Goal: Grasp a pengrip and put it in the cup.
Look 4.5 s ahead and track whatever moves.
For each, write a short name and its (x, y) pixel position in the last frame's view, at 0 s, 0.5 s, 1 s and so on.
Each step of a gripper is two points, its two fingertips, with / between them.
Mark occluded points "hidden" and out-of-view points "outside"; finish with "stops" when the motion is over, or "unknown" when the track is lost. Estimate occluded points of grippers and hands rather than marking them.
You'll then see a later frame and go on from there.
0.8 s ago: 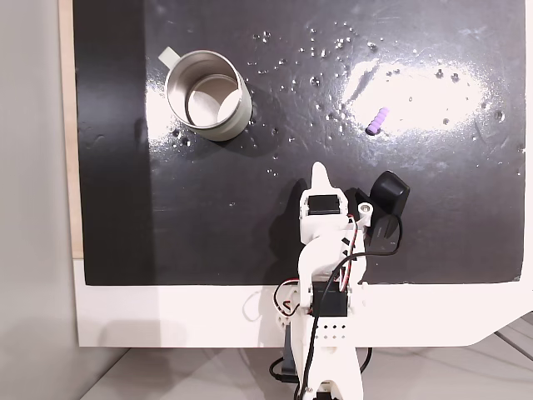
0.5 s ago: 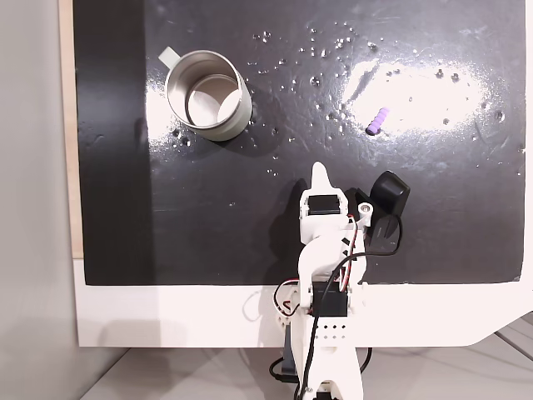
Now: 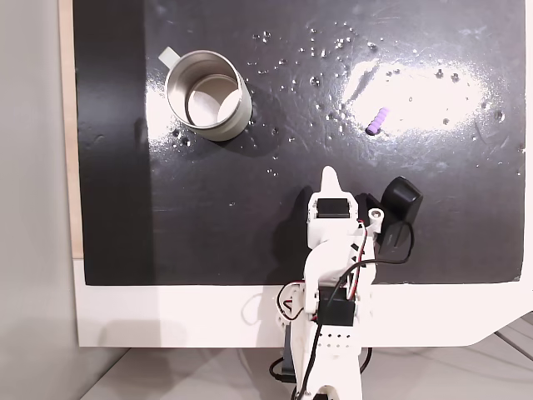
gripper: (332, 176)/(332, 176) (362, 158)/(362, 158) (394, 142)/(391, 137) (394, 135)/(382, 116) (393, 135)/(383, 118) (389, 122)/(389, 122) (388, 69)/(387, 69) (285, 58)/(284, 58) (209, 85)/(208, 84) (205, 87)/(195, 66)

